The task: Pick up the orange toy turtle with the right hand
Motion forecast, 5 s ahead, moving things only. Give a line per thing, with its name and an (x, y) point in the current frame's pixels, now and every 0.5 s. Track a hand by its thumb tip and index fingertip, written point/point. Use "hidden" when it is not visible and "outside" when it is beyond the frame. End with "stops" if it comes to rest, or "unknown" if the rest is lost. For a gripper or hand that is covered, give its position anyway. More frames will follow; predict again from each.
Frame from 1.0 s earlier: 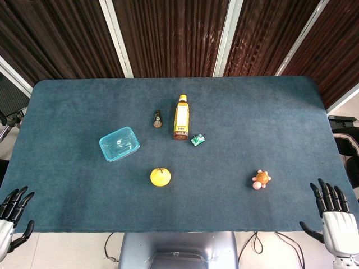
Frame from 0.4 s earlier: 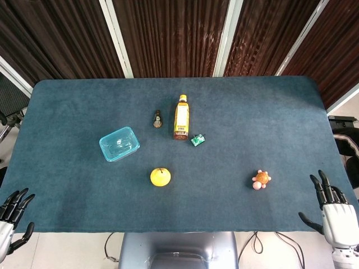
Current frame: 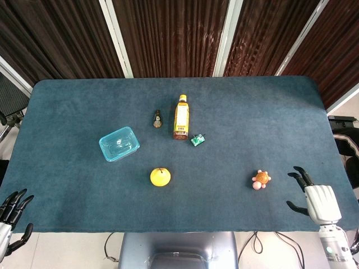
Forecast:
right robot hand: (287, 202)/(288, 174) (277, 191)/(277, 171) (268, 186)/(269, 170) (263, 182)/(262, 171) (264, 179)/(263, 171) (265, 182)/(264, 173) (271, 191)/(276, 156) (263, 190)/(264, 164) (261, 184)/(259, 171) (263, 180)/(260, 170) (264, 182)/(261, 172)

